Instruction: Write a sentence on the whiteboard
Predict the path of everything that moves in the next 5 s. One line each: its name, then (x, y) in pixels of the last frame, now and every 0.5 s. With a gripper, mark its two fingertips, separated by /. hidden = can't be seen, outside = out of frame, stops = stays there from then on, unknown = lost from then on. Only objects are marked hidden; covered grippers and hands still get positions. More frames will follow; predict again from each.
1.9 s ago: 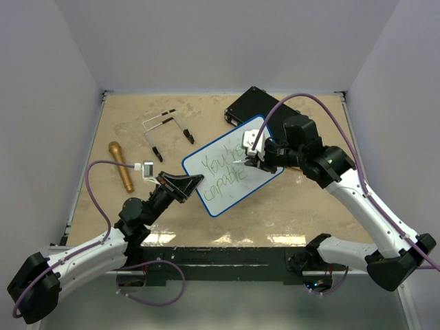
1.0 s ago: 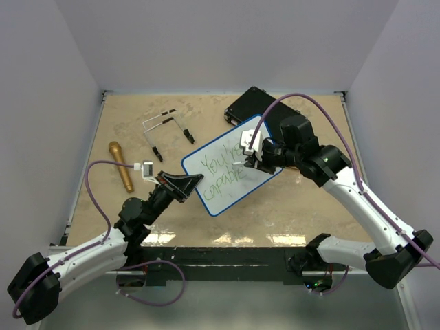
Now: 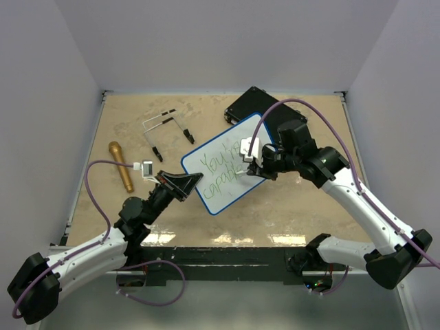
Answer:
white marker pen: (247, 171) (254, 173) (266, 159) (264, 159) (263, 159) (264, 158) (265, 158) (265, 158) (264, 157) (262, 153) (259, 151)
robot's right gripper: (248, 171)/(248, 169) (255, 173)/(255, 171) (268, 159)/(269, 157) (267, 160)/(267, 157) (266, 160)/(267, 157) (266, 158)/(267, 156) (267, 157)/(268, 155) (266, 159)/(267, 157) (265, 158)/(265, 156) (262, 152)/(263, 149) (260, 151)/(261, 149)

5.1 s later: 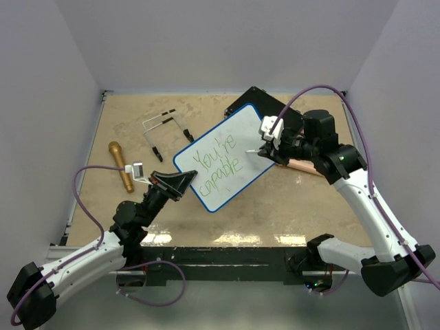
robot's right gripper: (259, 151)/(260, 149) (258, 154)/(258, 152) (261, 155)/(262, 153) (260, 164)/(261, 162) (262, 152)/(263, 149) (262, 150)/(262, 148) (263, 145)/(264, 143) (262, 146)/(262, 144) (265, 157)/(266, 155) (267, 151)/(268, 149) (268, 149)/(268, 147)

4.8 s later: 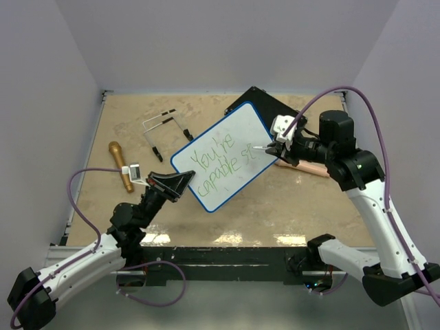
robot's right gripper: (268, 148)/(268, 146) (267, 149)/(268, 147) (267, 148)/(268, 146) (266, 147)/(267, 145) (268, 150)/(268, 148) (269, 157)/(270, 155) (268, 147)/(269, 145) stops

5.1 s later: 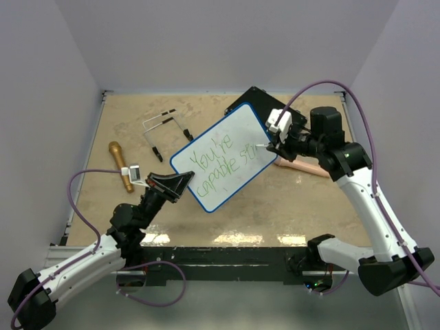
white marker pen: (267, 146) (271, 146) (269, 153) (269, 143) (272, 143) (272, 148) (271, 142) (273, 142) (275, 145) (276, 139) (273, 141)
robot's right gripper: (269, 146)/(270, 144) (272, 147)/(273, 145) (269, 152)/(270, 150) (271, 142)/(272, 140) (272, 143)/(273, 141) (273, 150)/(274, 148) (271, 142)/(272, 140) (274, 143)/(275, 141) (275, 145)/(276, 143) (275, 138)/(276, 137) (273, 141)/(274, 139)

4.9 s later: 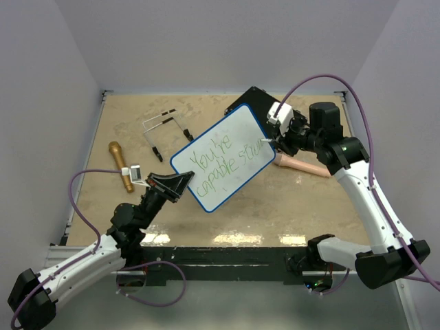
blue-framed whiteboard: (223, 158) (223, 158) (223, 158) (223, 158) (223, 159) (223, 159) (223, 158) (224, 149) (214, 134) (189, 99) (171, 109)
white marker pen: (273, 141) (276, 142) (275, 140) (276, 146) (274, 156) (280, 140) (287, 137) (287, 140) (282, 145) (277, 150) (276, 151)
robot's left gripper: (192, 171)/(192, 171) (192, 171)/(192, 171) (192, 171)/(192, 171) (192, 171)/(192, 171) (192, 171)/(193, 171) (192, 171)/(192, 172) (194, 169)/(195, 169) (197, 161)/(197, 161) (190, 139)/(191, 140) (158, 103)/(158, 104) (140, 111)/(141, 111)
robot's right gripper: (273, 141)/(274, 139) (276, 142)/(277, 140) (275, 140)/(276, 138) (276, 146)/(277, 144) (275, 157)/(276, 155) (281, 139)/(282, 136) (290, 138)/(291, 136) (291, 141)/(292, 139) (287, 146)/(288, 144) (282, 151)/(283, 149) (280, 152)/(281, 150)

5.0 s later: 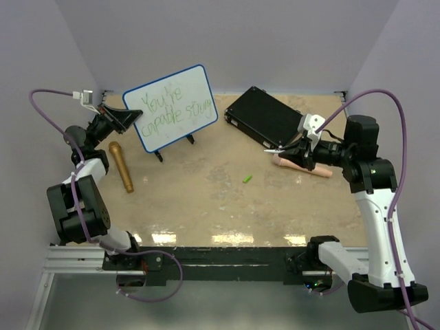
blue-framed whiteboard: (171, 109) (165, 108) (165, 116) (165, 120) stops
white marker pen: (276, 151) (274, 154) (273, 155) (273, 155) (272, 155) (272, 157) (273, 158) (274, 159) (275, 160) (278, 158) (281, 156)
robot's left gripper: (140, 110)/(141, 110) (138, 111)/(138, 111) (140, 117)/(140, 117) (138, 121)/(138, 121) (137, 121)/(138, 121) (136, 125)/(137, 125) (132, 129)/(137, 131) (105, 128)/(120, 126) (117, 125)/(137, 122) (211, 166)/(225, 175) (238, 172)/(246, 177)
robot's right gripper: (280, 152)/(281, 150) (278, 155)/(278, 152) (277, 155)/(277, 153) (276, 155)/(277, 153) (275, 156)/(276, 154) (275, 157)/(275, 155) (275, 157)/(275, 155) (276, 157)/(276, 154) (277, 160)/(278, 158) (281, 157)/(282, 155) (284, 156)/(285, 155)

